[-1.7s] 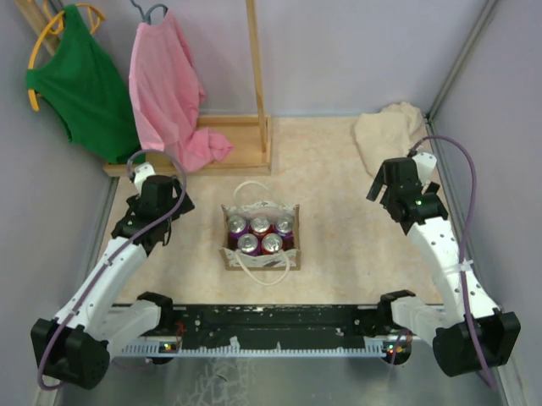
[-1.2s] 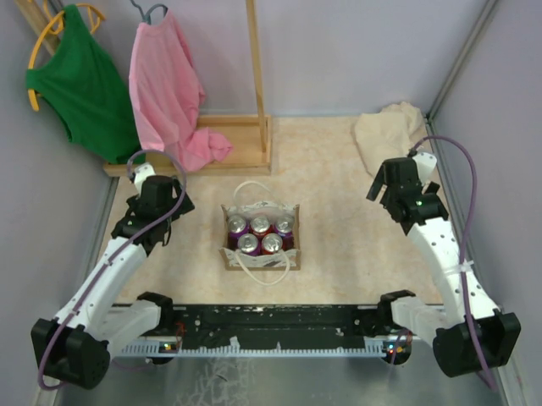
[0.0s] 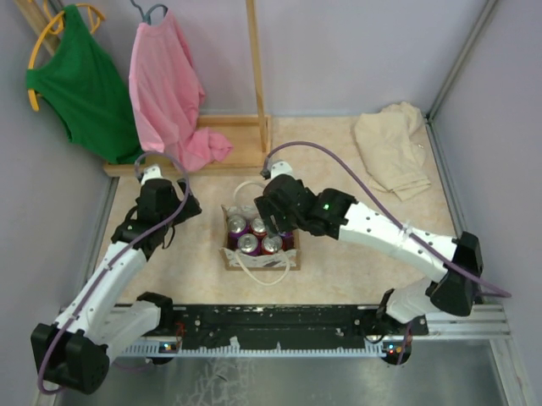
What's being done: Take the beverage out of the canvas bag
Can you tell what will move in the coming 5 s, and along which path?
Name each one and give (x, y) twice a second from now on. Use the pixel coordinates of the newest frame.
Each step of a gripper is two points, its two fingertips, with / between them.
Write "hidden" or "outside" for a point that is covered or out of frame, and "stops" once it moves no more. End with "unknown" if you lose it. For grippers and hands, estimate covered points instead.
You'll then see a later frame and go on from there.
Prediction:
purple soda can: (284, 232) (284, 232) (284, 232) (284, 232) (284, 232) (284, 232) (284, 232) (283, 231) (283, 231) (286, 225) (288, 216)
robot's right gripper: (268, 225)/(292, 213) (265, 227)/(288, 215) (271, 230)/(294, 219) (273, 227)/(295, 219) (277, 224)/(300, 216) (275, 229)/(297, 221) (277, 228)/(295, 221) (279, 224)/(290, 220) (275, 226)/(290, 219) (281, 214)/(297, 208) (280, 193)/(297, 188)

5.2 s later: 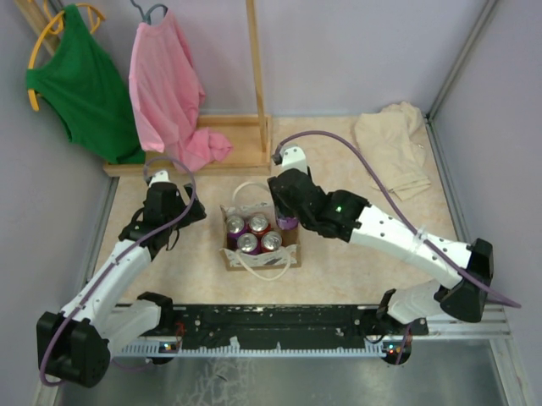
purple soda can: (287, 214) (285, 227) (284, 233) hidden hidden hidden (285, 229) hidden hidden (347, 203) (345, 202)
robot's left gripper: (175, 217)/(202, 207) (177, 218)/(203, 208) (177, 219)/(204, 209) (178, 219)/(204, 210) (178, 220)/(205, 211) (178, 220)/(204, 210) (173, 217)/(200, 206) (163, 206)/(191, 195) (165, 205)/(192, 195) stops
robot's right gripper: (280, 198)/(296, 192) (279, 219)/(293, 213) (275, 222)/(289, 216) (270, 227)/(294, 218) (271, 228)/(292, 221) (272, 228)/(291, 221) (277, 215)/(297, 206) (297, 178)/(321, 172) (358, 167)/(382, 171) (346, 195)/(368, 198) (338, 196)/(358, 198)

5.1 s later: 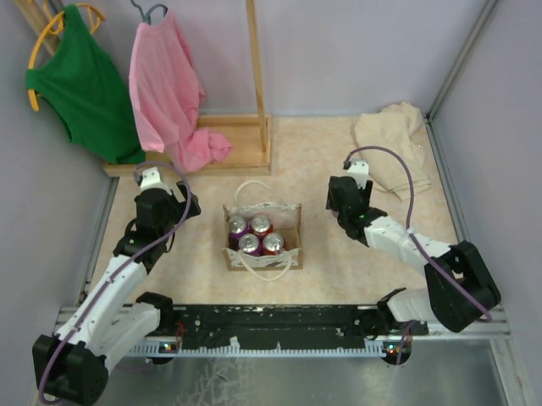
robot's left gripper: (168, 206)/(196, 197) (168, 207)/(196, 198) (169, 208)/(196, 199) (170, 209)/(198, 200) (172, 212)/(199, 203) stops
robot's right gripper: (337, 195)/(357, 197) (333, 196)/(363, 201) (306, 172)/(339, 172) (264, 219)/(288, 209) (249, 234)/(277, 220) (249, 233)/(277, 220) (253, 223)/(280, 215) (251, 224)/(278, 216) (251, 228)/(277, 219) (251, 228)/(273, 221) (253, 227)/(272, 221)

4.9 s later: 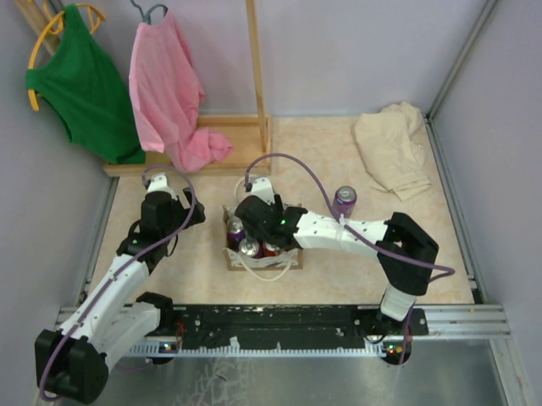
robot's right gripper: (253, 227)/(272, 221) (258, 221)/(278, 213) (272, 180)/(296, 172) (318, 135)/(343, 134) (313, 159)/(335, 156) (305, 182)/(324, 178) (304, 183)/(323, 180) (300, 183)/(328, 179) (282, 145)/(316, 140) (263, 201)/(281, 192) (261, 239)/(284, 225)

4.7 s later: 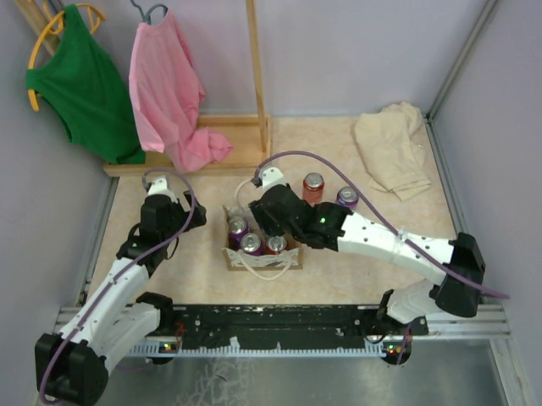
red soda can: (276, 248) (276, 248) (276, 248) (276, 248) hidden hidden hidden hidden hidden (344, 230) (340, 232)
robot's right gripper: (261, 222)/(279, 212) (263, 251)/(288, 233) (267, 256)/(290, 238) (268, 255)/(287, 241) (269, 254)/(286, 241) (275, 242)/(293, 230) (274, 200)/(296, 189) (331, 154)/(358, 152) (335, 213)/(358, 211) (337, 227)/(359, 228) (333, 228)/(353, 229)

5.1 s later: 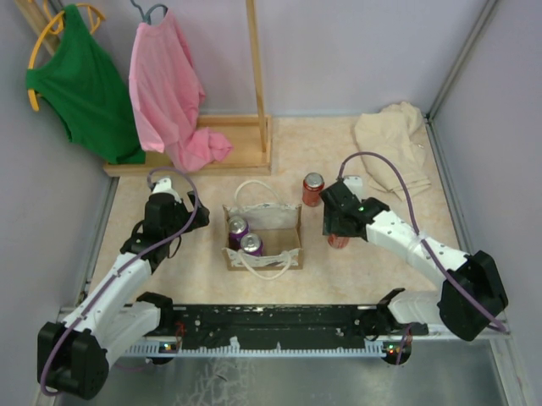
robot's right gripper: (332, 229)/(353, 230) (328, 227)/(358, 229) (328, 203)/(360, 206) (272, 210)/(293, 201) (247, 244)/(270, 227) (244, 258)/(268, 237) (243, 258)/(265, 239) (245, 253)/(260, 240) (252, 239)/(268, 226) (266, 187)/(288, 176) (330, 161)/(355, 160)

